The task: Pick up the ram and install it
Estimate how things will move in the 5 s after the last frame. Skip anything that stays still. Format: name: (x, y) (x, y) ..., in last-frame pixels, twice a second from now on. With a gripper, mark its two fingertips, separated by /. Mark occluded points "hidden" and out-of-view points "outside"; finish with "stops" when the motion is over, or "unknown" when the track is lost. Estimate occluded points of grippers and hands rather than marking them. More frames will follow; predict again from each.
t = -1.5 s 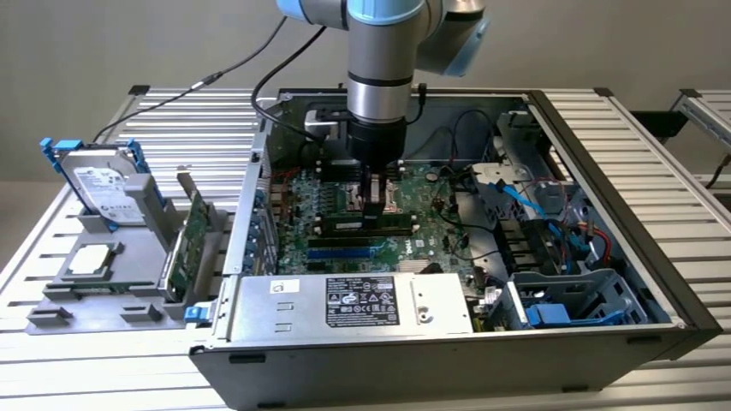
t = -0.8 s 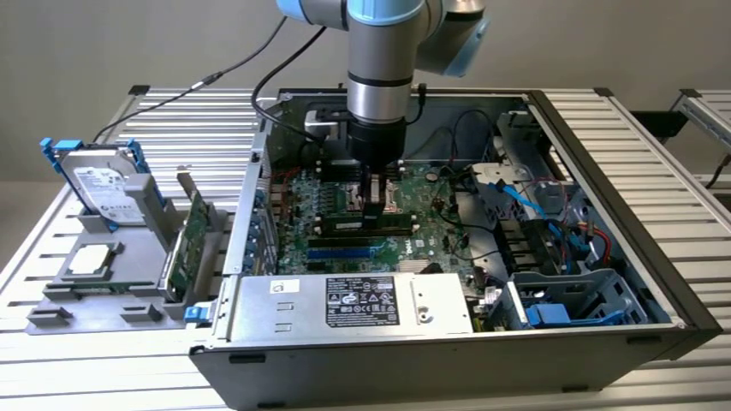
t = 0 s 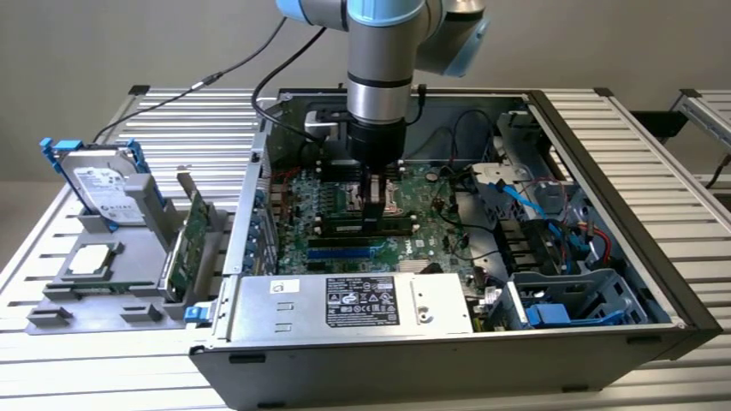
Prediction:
gripper: (369, 225)/(369, 229) (368, 221)/(369, 233) (368, 215)/(370, 235) (369, 210)/(370, 232) (369, 202)/(371, 225) (370, 197)/(371, 219) (370, 198)/(371, 216) (370, 203)/(370, 212) stops

